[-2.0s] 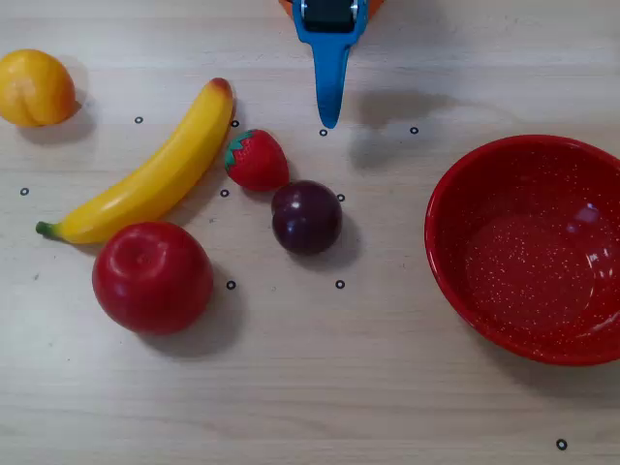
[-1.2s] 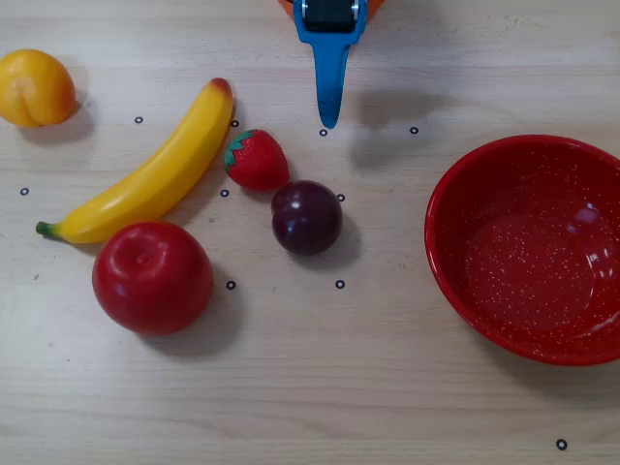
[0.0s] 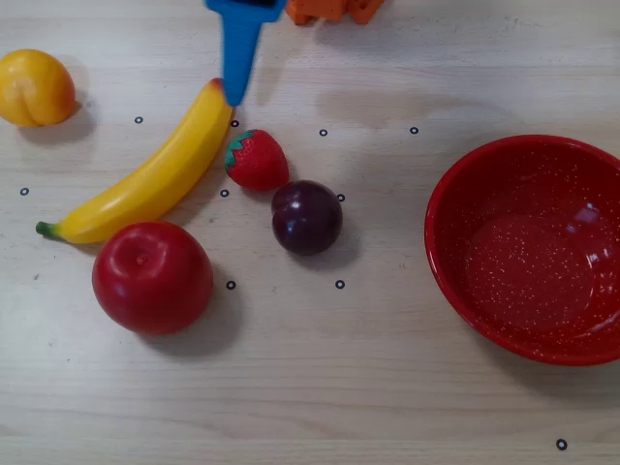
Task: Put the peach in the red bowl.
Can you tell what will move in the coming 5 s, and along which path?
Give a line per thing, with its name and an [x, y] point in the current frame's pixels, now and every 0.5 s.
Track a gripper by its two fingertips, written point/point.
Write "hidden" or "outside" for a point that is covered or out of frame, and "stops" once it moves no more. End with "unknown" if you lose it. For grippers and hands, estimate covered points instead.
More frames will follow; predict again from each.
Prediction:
blue robot gripper: [233, 104]/[237, 100] [83, 59]/[95, 53] [9, 53]/[43, 10] [2, 67]/[37, 9] [0, 98]/[40, 29] [1, 135]/[46, 55] [2, 145]/[44, 56] [1, 148]/[40, 57] [8, 147]/[40, 57] [15, 146]/[40, 57] [19, 143]/[40, 57]

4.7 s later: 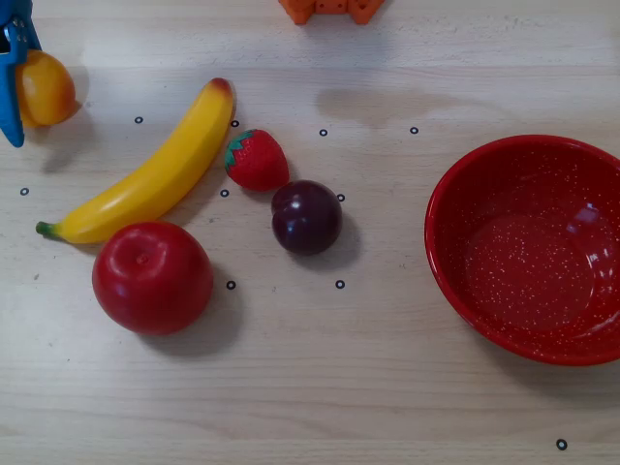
yellow-orange peach: [34, 88] [34, 89] [34, 90] [33, 90] [12, 52] [55, 11] [305, 45] [579, 127] [535, 232] [532, 276] [561, 284]
blue robot gripper: [17, 145]/[40, 57] [21, 142]/[39, 57] [24, 138]/[39, 58] [25, 135]/[38, 58] [9, 96]/[15, 23] [24, 34]/[61, 0] [289, 75]/[293, 30] [611, 184]/[539, 94] [576, 272]/[502, 192] [545, 240]/[485, 189] [431, 148]/[426, 140]

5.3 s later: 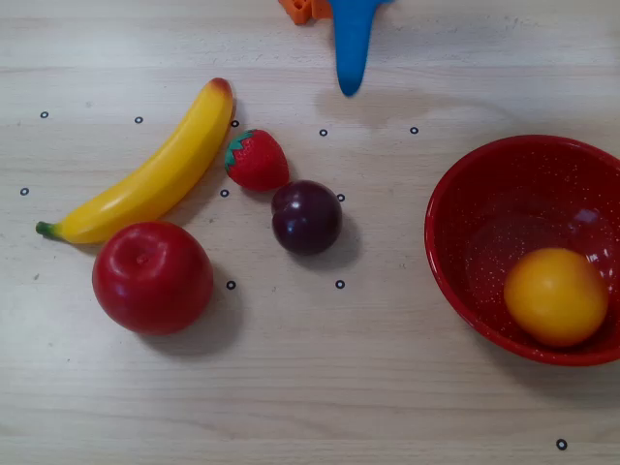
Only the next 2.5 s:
yellow-orange peach: [556, 296] [545, 284] [542, 293] [546, 287] [540, 292] [536, 295]
blue robot gripper: [349, 94]/[348, 89] [316, 75]/[317, 71] [316, 121]/[317, 114] [313, 130]/[314, 122] [316, 128]/[317, 120] [319, 126]/[320, 118]

